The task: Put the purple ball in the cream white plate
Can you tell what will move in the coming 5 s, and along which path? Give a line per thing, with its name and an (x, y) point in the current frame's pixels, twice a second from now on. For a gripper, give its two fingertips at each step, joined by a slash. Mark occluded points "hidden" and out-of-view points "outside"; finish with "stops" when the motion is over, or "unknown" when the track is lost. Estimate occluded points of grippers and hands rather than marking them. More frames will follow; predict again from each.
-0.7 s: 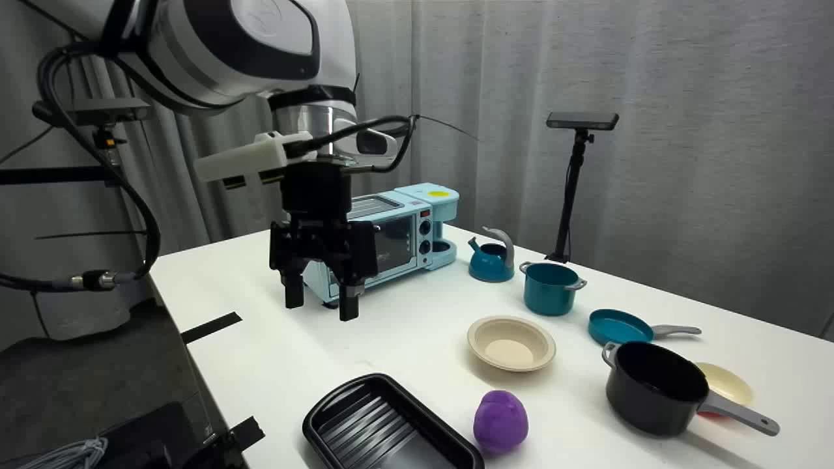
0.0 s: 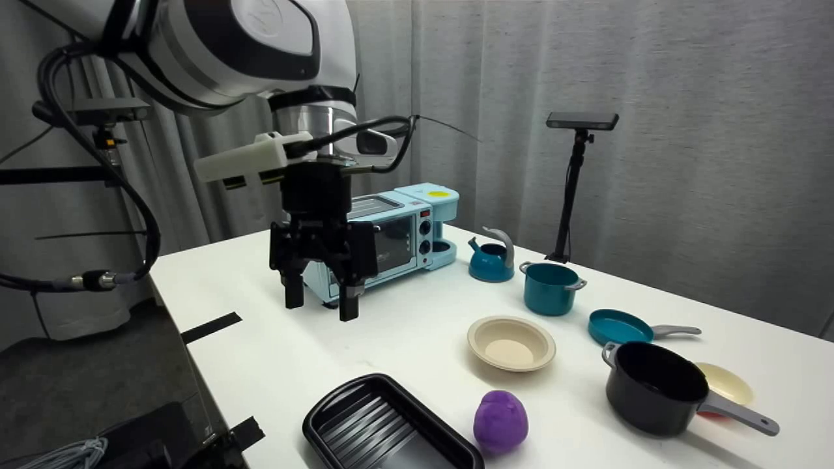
purple ball: (500, 422) (500, 422) (500, 422) (500, 422) (501, 423) (505, 433) (505, 441) (512, 420) (549, 339) (554, 260) (504, 263)
gripper: (349, 318)/(298, 308) (359, 320)/(308, 307) (449, 329)/(394, 309) (504, 338)/(451, 320) (506, 379)/(458, 359) (524, 423)/(473, 399) (534, 467)/(490, 444) (521, 462)/(507, 453) (579, 374)/(579, 374) (577, 280)/(577, 280) (494, 286)/(494, 286)

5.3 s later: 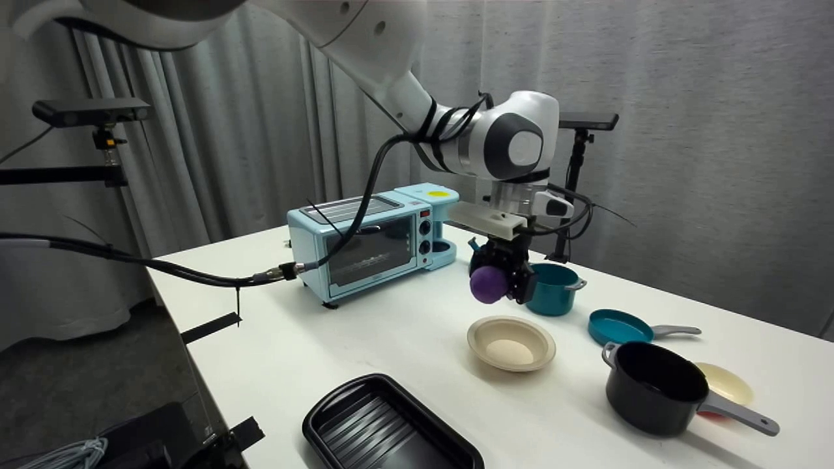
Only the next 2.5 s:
purple ball: (490, 284) (505, 303) (533, 313) (498, 338) stops
gripper: (498, 308)/(498, 308) (515, 329)/(509, 326) (560, 324)/(529, 310) (574, 299)/(533, 280) (584, 287)/(539, 267) (583, 289)/(538, 269)

